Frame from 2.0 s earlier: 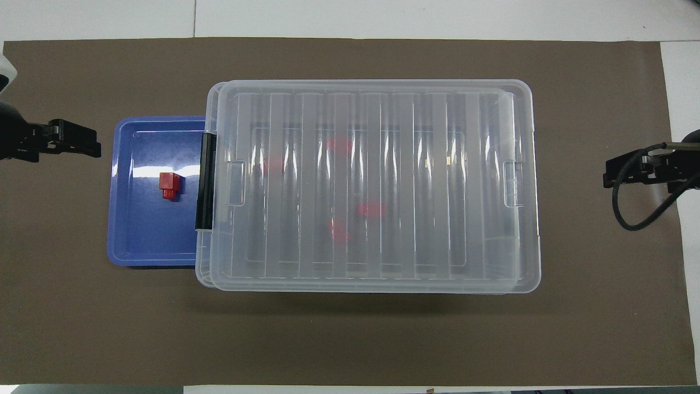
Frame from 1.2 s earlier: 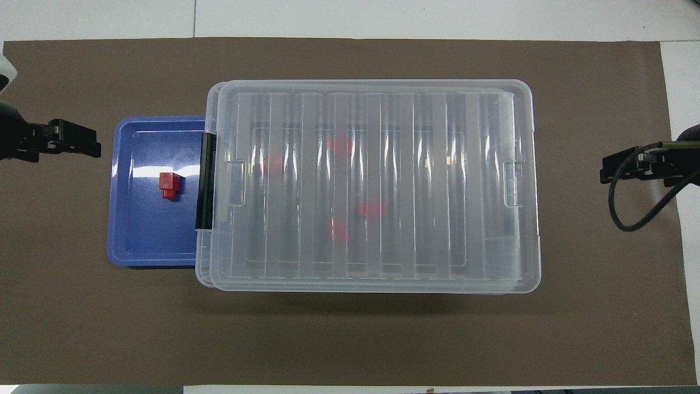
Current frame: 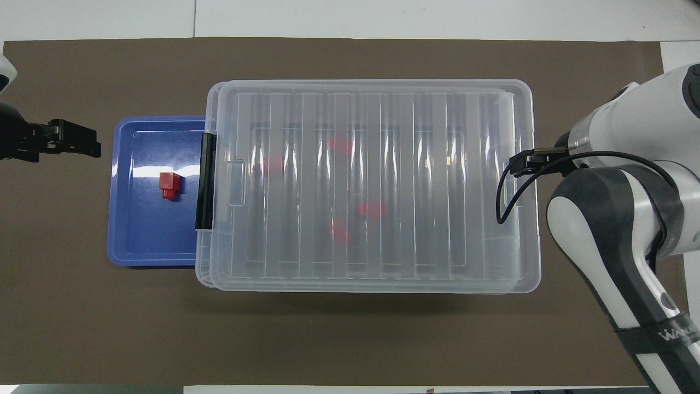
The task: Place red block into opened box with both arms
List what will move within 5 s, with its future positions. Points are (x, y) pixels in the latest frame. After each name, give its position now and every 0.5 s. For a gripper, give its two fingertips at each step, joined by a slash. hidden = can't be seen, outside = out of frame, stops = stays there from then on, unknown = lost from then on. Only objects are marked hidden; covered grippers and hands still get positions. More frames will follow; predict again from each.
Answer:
clear plastic lid: (374, 186) (374, 186) (374, 186) (408, 186) (437, 187) (449, 188) (466, 190) (473, 190) stops
robot's left gripper: (90, 147)/(32, 153) (90, 147)/(32, 153) (90, 147)/(32, 153) (90, 147)/(32, 153) (90, 147)/(32, 153) (90, 147)/(32, 153) (93, 143)/(36, 149) (126, 149)/(77, 155) (161, 164)/(120, 168) (175, 172)/(140, 174) (170, 179)/(157, 180)
robot's right gripper: (563, 170)/(518, 170) (556, 179)/(513, 179) (574, 178)/(530, 179) (602, 177)/(557, 179) (633, 178)/(586, 180) (659, 181)/(613, 184) (664, 182)/(617, 185) (669, 182)/(623, 186) (676, 183)/(629, 187) (677, 181)/(630, 186) (680, 173)/(631, 181)

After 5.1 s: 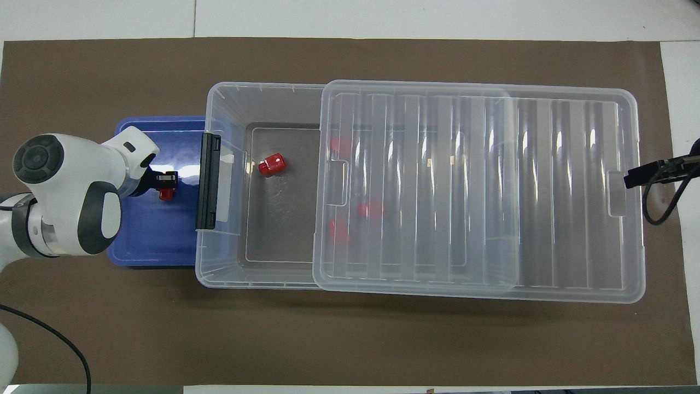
red block: (167, 187) (141, 183) (158, 180) (214, 186) (254, 195) (276, 205) (284, 212) stops
robot's left gripper: (171, 180)/(157, 181) (146, 174)/(131, 175) (156, 163)/(139, 165) (227, 176)/(209, 178) (265, 185)/(249, 188) (283, 196)/(267, 198) (289, 202)/(275, 204) (294, 203)/(270, 206) (280, 192)/(237, 201) (211, 199)/(159, 207) (137, 181)/(84, 187)
robot's right gripper: (681, 172)/(631, 180) (685, 184)/(629, 192) (681, 185)/(624, 190) (681, 182)/(624, 186) (684, 179)/(626, 182) (684, 178)/(627, 182) (684, 178)/(627, 182) (684, 178)/(627, 182) (684, 178)/(627, 182) (683, 169)/(625, 173) (691, 172)/(661, 176)

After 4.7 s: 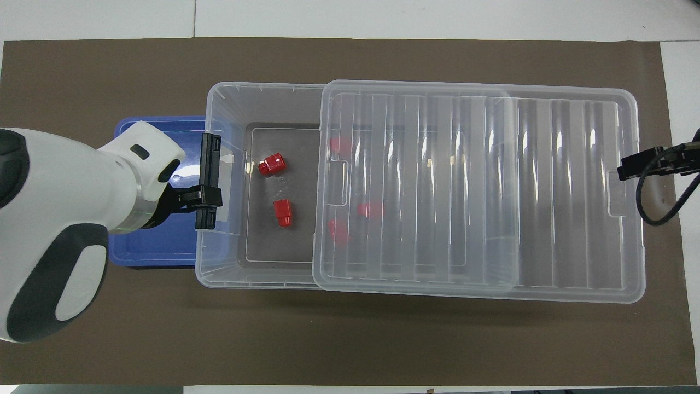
clear plastic lid: (478, 190) (478, 190) (478, 190) (476, 190) (470, 189) (438, 187) (416, 186) (402, 186) (390, 186) stops
robot's left gripper: (177, 191)/(125, 198) (110, 160)/(55, 168) (80, 139)/(22, 149) (85, 146)/(27, 155) (85, 147)/(26, 156) (78, 149)/(20, 158) (76, 157)/(17, 167) stops
robot's right gripper: (690, 161)/(637, 169) (677, 180)/(669, 181) (658, 186)/(658, 186) (644, 190)/(643, 190) (629, 187)/(629, 187) (599, 182)/(599, 182) (575, 181)/(574, 181) (561, 181)/(560, 181) (551, 182)/(551, 182) (545, 183)/(545, 183) (545, 183)/(545, 183)

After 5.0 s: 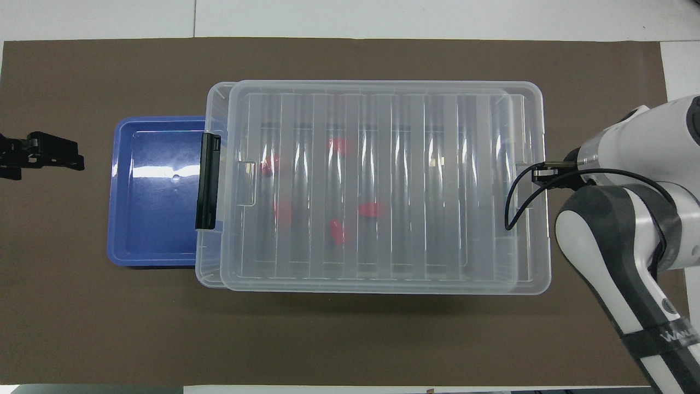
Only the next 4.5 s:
clear plastic lid: (385, 187) (383, 187) (371, 187) stops
robot's right gripper: (545, 183)/(545, 183) (544, 183)/(543, 183) (531, 184)/(531, 184) (531, 184)/(531, 184) (539, 186)/(539, 186) (609, 180)/(608, 180) (655, 195)/(619, 191) (673, 190)/(612, 186) (674, 185)/(613, 181) (674, 183)/(613, 179)

